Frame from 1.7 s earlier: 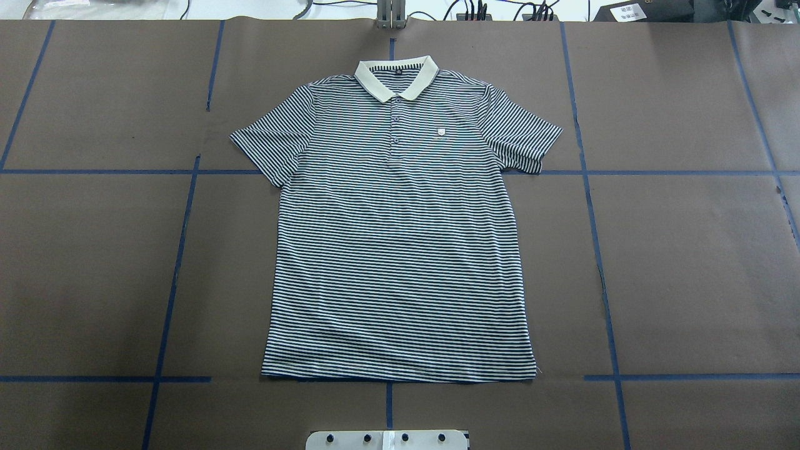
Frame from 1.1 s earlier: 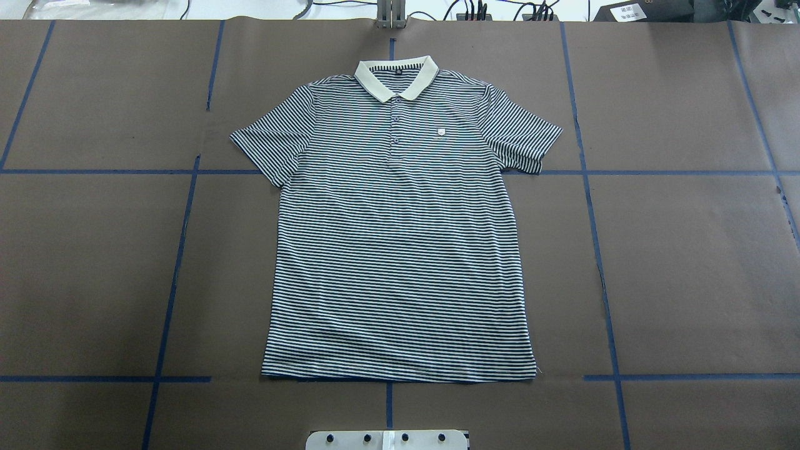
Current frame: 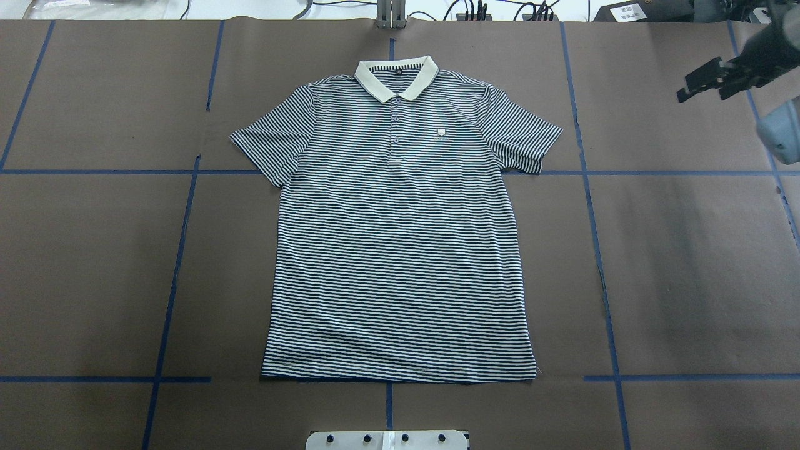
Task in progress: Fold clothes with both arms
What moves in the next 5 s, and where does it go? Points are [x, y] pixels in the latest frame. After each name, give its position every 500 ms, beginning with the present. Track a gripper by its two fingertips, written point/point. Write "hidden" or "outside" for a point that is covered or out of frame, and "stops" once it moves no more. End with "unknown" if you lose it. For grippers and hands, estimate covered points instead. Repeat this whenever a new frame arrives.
robot's left gripper: outside outside outside outside outside outside outside outside outside outside [71, 72]/[119, 70]
robot's right gripper: [683, 100]/[722, 97] [577, 115]/[617, 112] [541, 126]/[580, 121] [532, 135]/[569, 130] [536, 137]/[565, 133] [539, 133]/[549, 131] [525, 122]/[527, 122] [487, 128]/[489, 128] [447, 115]/[450, 114] [432, 112]/[458, 109] [446, 106]/[491, 104]

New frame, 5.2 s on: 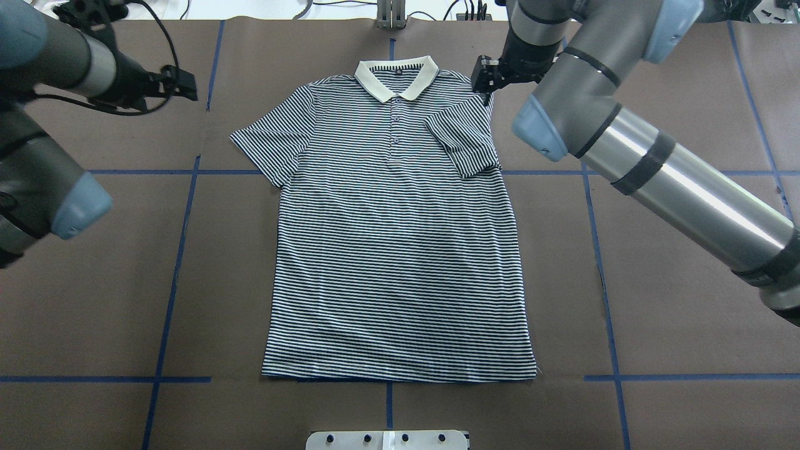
robot's left gripper: [145, 104]/[191, 96] [205, 134]/[247, 123] [222, 138]/[262, 129] [226, 144]/[265, 136] [237, 142]/[258, 138] [256, 135]/[257, 134] [298, 111]/[299, 111] [342, 115]/[345, 113] [351, 118]/[379, 105] [308, 152]/[352, 138] [249, 178]/[300, 172]
robot's right gripper: [485, 103]/[533, 100] [537, 106]/[586, 100] [539, 106]/[588, 101] [538, 106]/[587, 102] [538, 106]/[587, 103] [540, 108]/[589, 104] [544, 110]/[592, 107] [543, 110]/[592, 108] [544, 110]/[593, 108] [545, 151]/[592, 155] [515, 264]/[563, 273]

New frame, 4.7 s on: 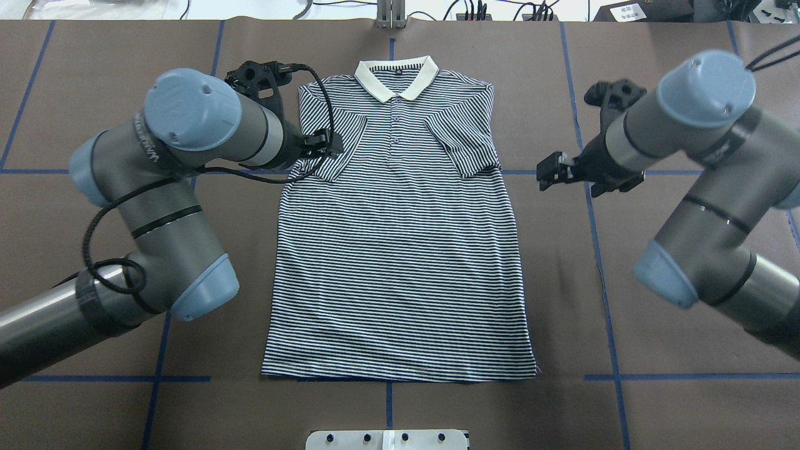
robot's left gripper: [287, 162]/[334, 152] [242, 180]/[293, 175] [243, 180]/[295, 174] [245, 180]/[297, 174] [245, 179]/[297, 174] [245, 179]/[297, 174] [242, 218]/[293, 208] [249, 333]/[296, 312] [247, 382]/[292, 358] [241, 382]/[286, 358] [245, 377]/[286, 356]
robot's right gripper: [541, 185]/[588, 190] [502, 297]/[550, 307] [495, 350]/[543, 360] [500, 355]/[548, 365] [505, 360]/[544, 368] [522, 366]/[523, 367] [520, 358]/[521, 358] [521, 341]/[523, 341] stops

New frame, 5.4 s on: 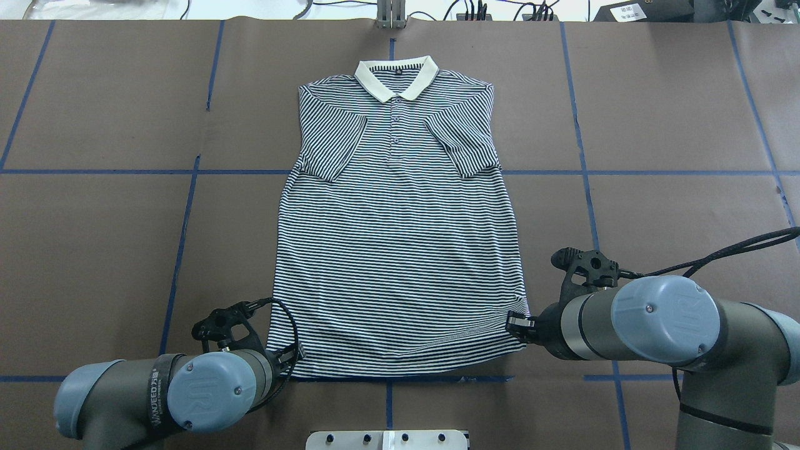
striped polo shirt: [396, 229] [396, 229] [395, 228] [396, 232] [400, 261] [405, 293] [404, 262] [404, 224] [401, 211] [401, 204] [401, 202]
robot's left gripper: [252, 376]/[292, 356] [264, 371]/[286, 360] [276, 366]/[278, 365] [278, 367]/[280, 366] [283, 392]/[285, 391] [278, 425]/[281, 424] [280, 367]/[282, 367] [283, 253]/[285, 252] [276, 197]/[279, 196] [275, 166]/[277, 166] [280, 150]/[282, 149]
robot's right gripper: [521, 336]/[522, 336] [521, 336]/[522, 336] [522, 336]/[523, 337] [532, 342]/[533, 342] [550, 395]/[551, 395] [554, 429]/[556, 429] [540, 321]/[542, 322] [518, 205]/[520, 205] [508, 144]/[509, 144] [507, 131]/[508, 131] [506, 124]/[507, 124]

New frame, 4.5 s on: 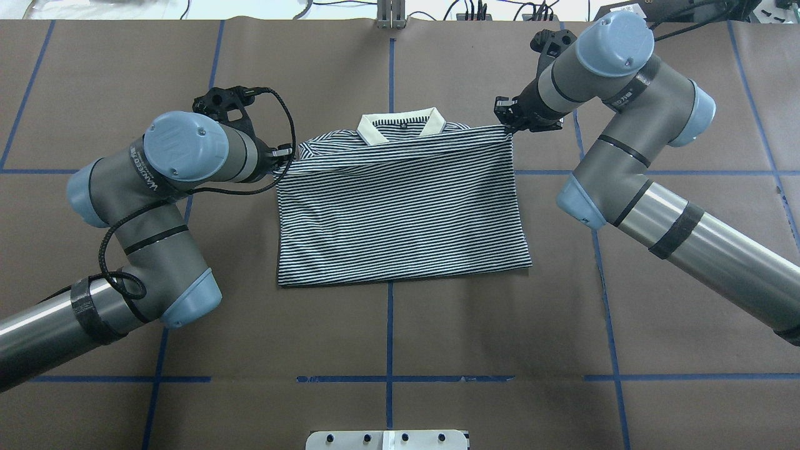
robot's left gripper: [275, 166]/[277, 165] [281, 149]/[283, 149] [285, 143]/[287, 142] [284, 144]/[298, 139] [270, 148]/[312, 134] [273, 147]/[317, 133] stops
robot's right gripper: [507, 130]/[508, 131] [505, 124]/[506, 124] [503, 122]/[504, 123] [496, 121]/[509, 124] [486, 119]/[525, 129] [507, 180]/[551, 190] [502, 239]/[547, 246] [500, 249]/[544, 255] [504, 254]/[536, 258] [508, 256]/[529, 258] [514, 256]/[520, 257]

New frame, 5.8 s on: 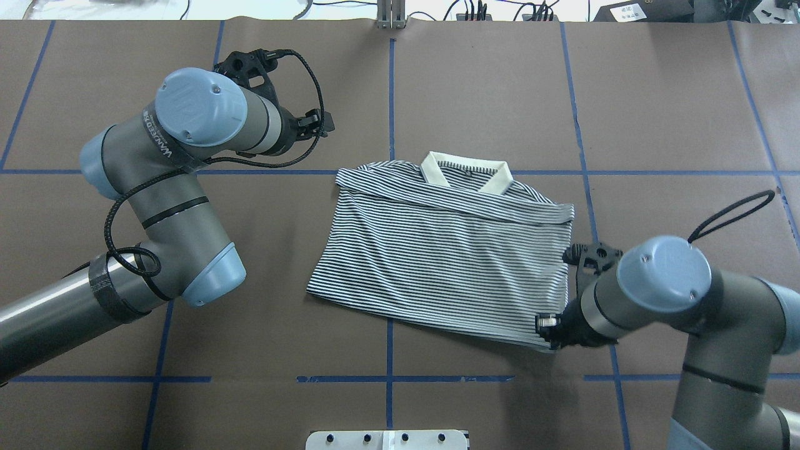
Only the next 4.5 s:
striped polo shirt: [449, 251] [462, 287] [475, 321] [475, 321] [475, 321] [475, 321] [475, 321] [475, 321] [463, 309] [440, 292]
robot's left gripper: [278, 147]/[323, 132] [284, 151]/[329, 137] [304, 192]/[349, 176] [317, 271]/[361, 248] [307, 301]/[349, 278] [309, 315]/[349, 293] [318, 316]/[347, 299] [333, 307]/[334, 307] [322, 272]/[323, 272] [305, 217]/[306, 217]
robot's right gripper: [552, 339]/[554, 340] [547, 449]/outside [524, 398]/[569, 408] [513, 310]/[564, 324] [506, 284]/[557, 299] stops

